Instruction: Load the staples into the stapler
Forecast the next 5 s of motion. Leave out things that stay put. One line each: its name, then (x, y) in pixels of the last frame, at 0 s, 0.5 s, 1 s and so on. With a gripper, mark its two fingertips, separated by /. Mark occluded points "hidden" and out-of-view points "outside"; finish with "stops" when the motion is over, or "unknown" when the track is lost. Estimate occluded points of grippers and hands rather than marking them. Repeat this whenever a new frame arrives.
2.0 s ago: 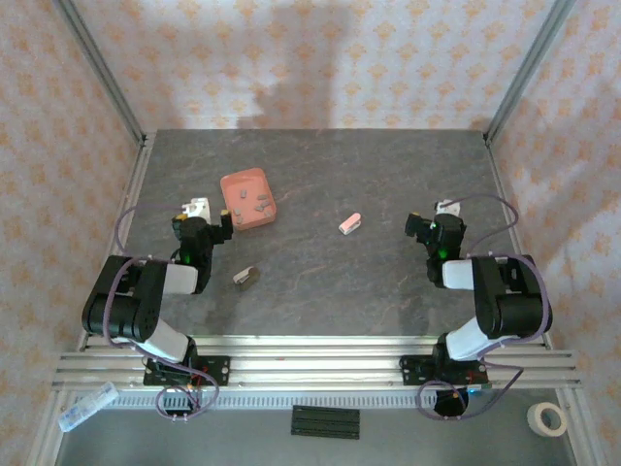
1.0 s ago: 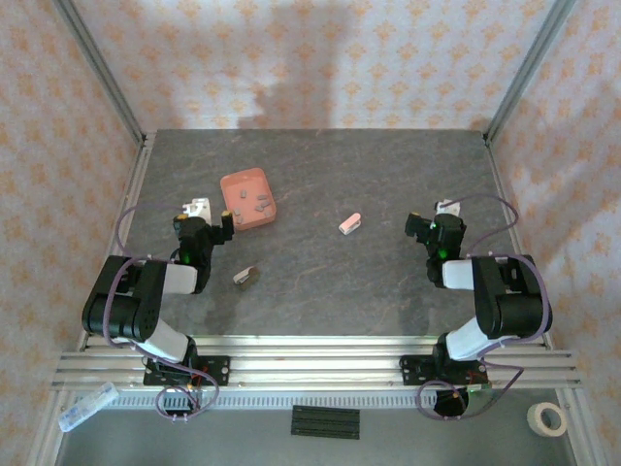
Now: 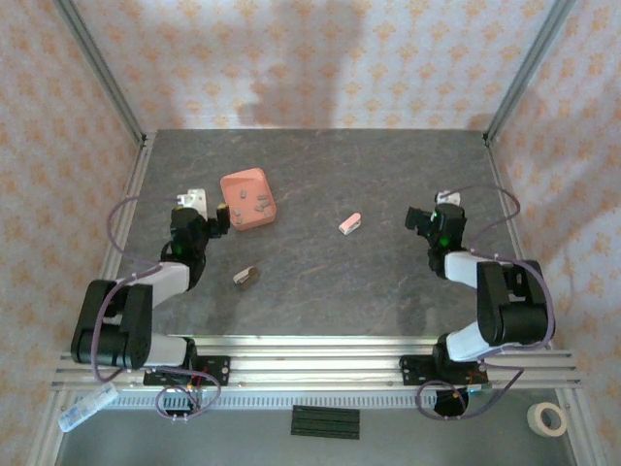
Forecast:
robot's left gripper: (190, 207)/(220, 206) (205, 144)/(232, 146) (234, 155)/(259, 161) (235, 154)/(261, 162) (235, 155)/(261, 163) (236, 155)/(262, 163) (240, 161)/(265, 166) (245, 168)/(268, 171) stops
robot's right gripper: (417, 210)/(450, 217) (407, 158)/(438, 175) (345, 207)/(373, 223) (346, 211)/(361, 221) (350, 213)/(361, 220) (351, 217)/(359, 222) (351, 195)/(360, 198) (349, 208)/(364, 213) (349, 212)/(365, 219) (348, 216)/(361, 222) (352, 216)/(358, 218)

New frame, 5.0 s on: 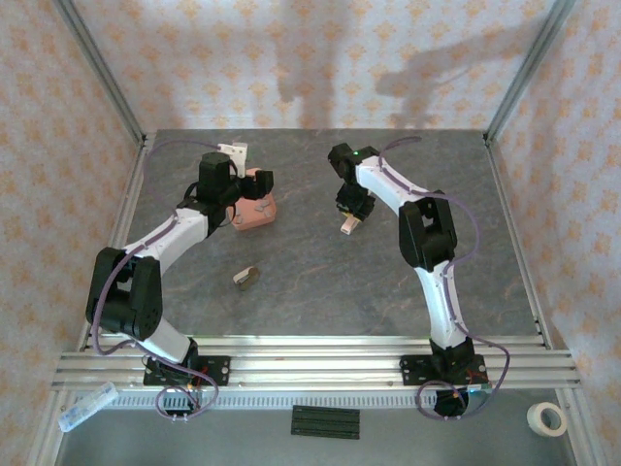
pink stapler: (351, 222) (351, 218) (338, 217) (325, 219) (314, 219) (314, 216) (314, 213) (313, 212) (313, 202) (313, 196) (314, 203)
robot's left gripper: (246, 170)/(269, 173) (250, 174)/(269, 177) (275, 197)/(286, 196) (292, 202)/(300, 200) (296, 214)/(305, 212) (296, 215)/(305, 213) (299, 208)/(307, 206) (299, 207)/(307, 205) (294, 219)/(303, 217) (289, 219)/(302, 218) (292, 193)/(303, 206)
robot's right gripper: (352, 216)/(358, 218) (353, 209)/(358, 211) (337, 210)/(342, 210) (320, 218)/(323, 215) (315, 213)/(317, 210) (314, 212)/(317, 209) (313, 208)/(315, 205) (313, 205)/(315, 202) (311, 190)/(313, 187) (310, 185)/(313, 182) (314, 188)/(316, 185)

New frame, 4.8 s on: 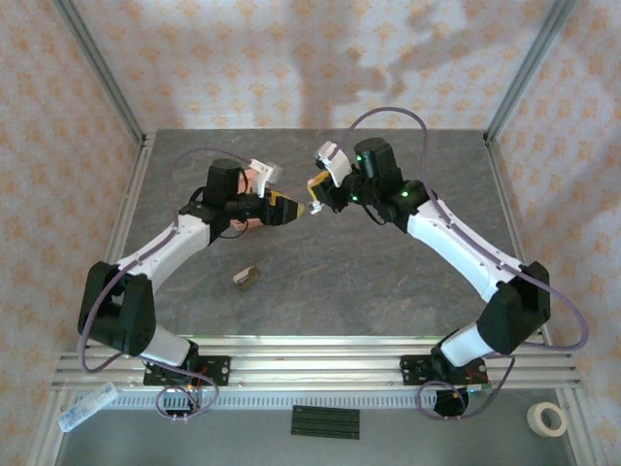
pink stapler: (313, 197) (314, 211) (307, 210) (302, 211) (303, 210) (304, 206) (307, 213) (316, 229) (320, 232) stops
robot's left gripper: (291, 201)/(303, 207) (298, 194)/(304, 212) (307, 207)/(308, 227) (308, 209)/(309, 225) (313, 208)/(313, 215) (311, 199)/(313, 205) (311, 209)/(317, 212) (315, 228)/(321, 228) (316, 229)/(322, 228) (317, 232)/(323, 231) (317, 233)/(326, 232)
robot's right gripper: (312, 186)/(315, 183) (312, 204)/(313, 200) (301, 202)/(302, 198) (297, 203)/(297, 200) (299, 202)/(299, 198) (308, 196)/(314, 182) (338, 190)/(353, 191) (371, 216)/(384, 224) (375, 222)/(388, 230) stops

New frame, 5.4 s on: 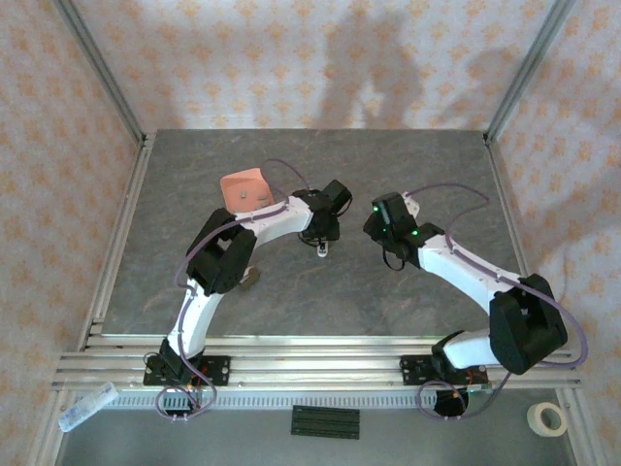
brown and beige stapler: (246, 278) (246, 278) (246, 278) (246, 278) (246, 278) (246, 278) (246, 278) (252, 275) (284, 265) (321, 252) (335, 248)
robot's left gripper: (316, 235)/(330, 234) (315, 225)/(331, 223) (294, 217)/(315, 215) (229, 226)/(251, 218) (204, 254)/(226, 240) (197, 261)/(217, 244) (198, 260)/(216, 243) (203, 260)/(220, 243) (234, 242)/(250, 230) (288, 229)/(303, 226) (331, 237)/(341, 237)
robot's right gripper: (374, 224)/(387, 232) (373, 220)/(388, 229) (350, 217)/(368, 222) (306, 236)/(320, 225) (268, 268)/(269, 248) (263, 280)/(259, 260) (253, 286)/(249, 269) (251, 281)/(249, 273) (286, 263)/(288, 255) (336, 258)/(342, 251) (349, 255)/(356, 249)

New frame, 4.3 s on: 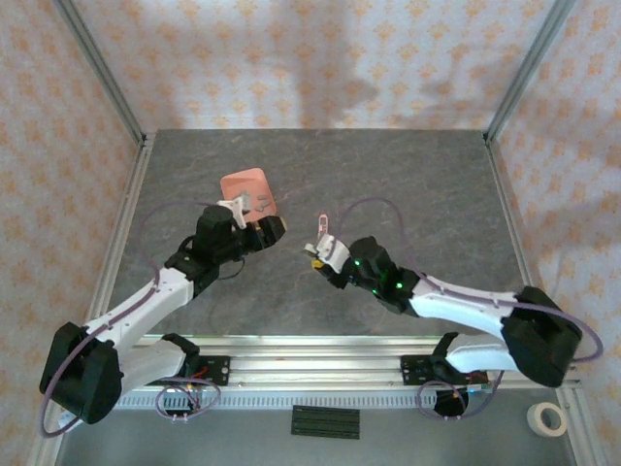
brown and beige stapler: (315, 253) (330, 250) (344, 246) (350, 243) (347, 240) (346, 240) (338, 240) (316, 249) (301, 258) (296, 263) (296, 265)
robot's left gripper: (268, 230)/(284, 224) (322, 240)/(334, 239) (332, 231)/(341, 233) (334, 238)/(344, 241) (340, 241)/(347, 243) (342, 242)/(346, 243) (334, 243)/(338, 246) (309, 249)/(313, 255) (297, 261)/(299, 268) stops
robot's right gripper: (316, 259)/(321, 251) (347, 257)/(354, 251) (352, 253)/(359, 248) (349, 249)/(356, 244) (345, 248)/(353, 242) (344, 248)/(352, 242) (338, 251)/(357, 236) (344, 235)/(366, 225) (319, 250)/(334, 242) (309, 262)/(323, 256) (308, 263)/(321, 258)

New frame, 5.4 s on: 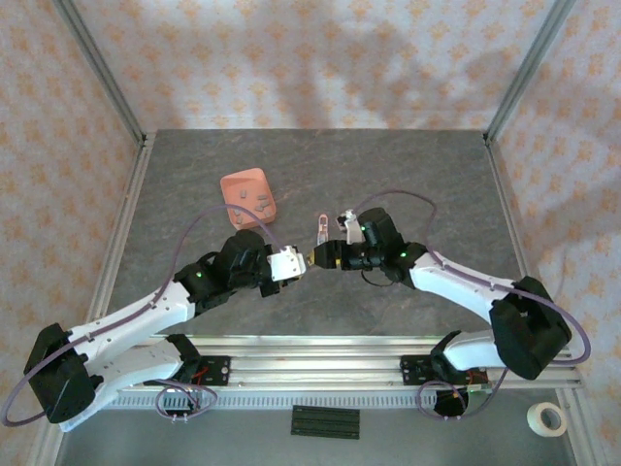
brown and beige stapler: (298, 265) (283, 274) (271, 276) (269, 277) stops
robot's left gripper: (298, 263)/(300, 269) (301, 253)/(301, 254) (273, 239)/(289, 249) (243, 273)/(260, 270) (249, 279)/(265, 273) (255, 280)/(269, 274) (262, 277)/(271, 273) (260, 276)/(266, 274) (259, 275)/(263, 274) (244, 271)/(259, 266) (205, 279)/(222, 266)
robot's right gripper: (313, 256)/(327, 256) (322, 250)/(335, 255) (329, 254)/(346, 258) (324, 261)/(342, 263) (325, 260)/(342, 262) (325, 260)/(342, 262) (325, 261)/(343, 263) (326, 262)/(343, 263) (323, 262)/(340, 264) (299, 271)/(318, 271) (273, 283)/(294, 280)

